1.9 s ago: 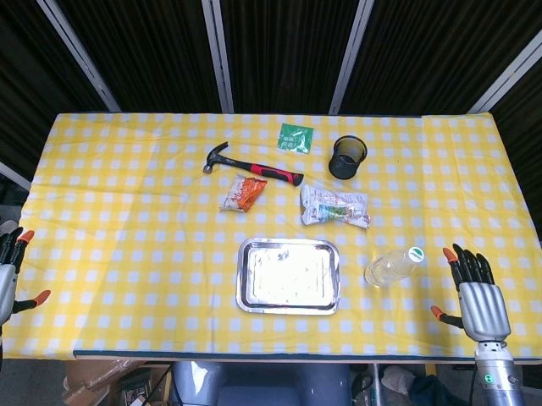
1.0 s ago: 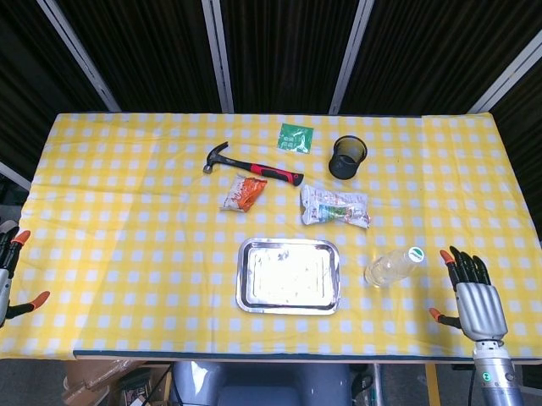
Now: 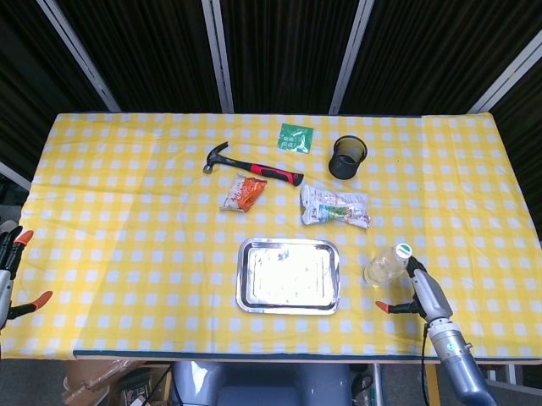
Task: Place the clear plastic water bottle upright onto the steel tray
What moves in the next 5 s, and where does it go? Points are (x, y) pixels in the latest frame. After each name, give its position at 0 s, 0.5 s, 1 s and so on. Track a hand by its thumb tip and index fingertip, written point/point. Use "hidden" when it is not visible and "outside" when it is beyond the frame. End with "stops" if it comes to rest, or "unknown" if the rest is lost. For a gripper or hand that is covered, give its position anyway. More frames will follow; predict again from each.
clear plastic water bottle: (386, 266) (385, 272) (383, 274) (353, 277) (337, 276) (358, 247) (330, 290) (343, 271) (370, 263) (333, 282) (289, 283)
left robot hand: (52, 292)/(32, 232) (53, 292)/(35, 232) (53, 293)/(35, 232) (48, 292)/(27, 231) (45, 291)/(21, 229) (45, 292)/(22, 230) (44, 292)/(20, 230) (46, 292)/(23, 231) (45, 291)/(21, 230) (43, 290)/(19, 229) (40, 289)/(15, 228)
right robot hand: (376, 303)/(398, 256) (369, 290)/(381, 260) (362, 280)/(369, 262) (334, 286)/(340, 265) (318, 288)/(323, 264) (335, 259)/(339, 234) (312, 307)/(315, 283) (321, 285)/(323, 259) (343, 275)/(344, 246) (311, 297)/(313, 273) (270, 299)/(270, 273)

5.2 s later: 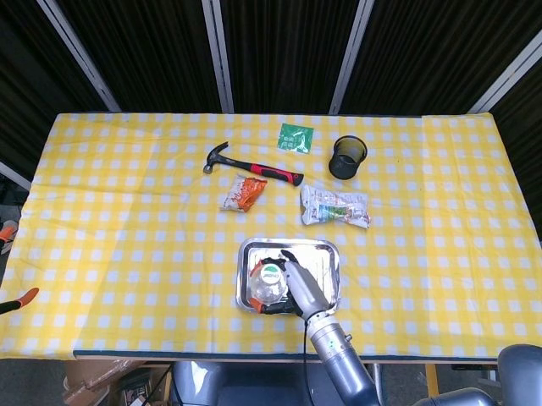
clear plastic water bottle: (268, 284) (368, 270) (378, 275) (374, 271) (386, 264) (401, 273) (321, 271) (312, 272) (305, 277) (301, 285) (303, 285)
left robot hand: (38, 288)/(13, 228) (43, 290)/(21, 229) (46, 290)/(23, 229) (45, 290)/(22, 229) (44, 290)/(22, 228) (48, 291)/(28, 230) stops
right robot hand: (251, 299)/(251, 273) (346, 282)/(350, 261) (355, 286)/(359, 266) (351, 283)/(355, 262) (362, 275)/(368, 255) (378, 282)/(382, 262) (303, 285)/(305, 265) (297, 284)/(299, 265) (288, 288)/(292, 266) (284, 306)/(293, 254) (315, 304)/(326, 247)

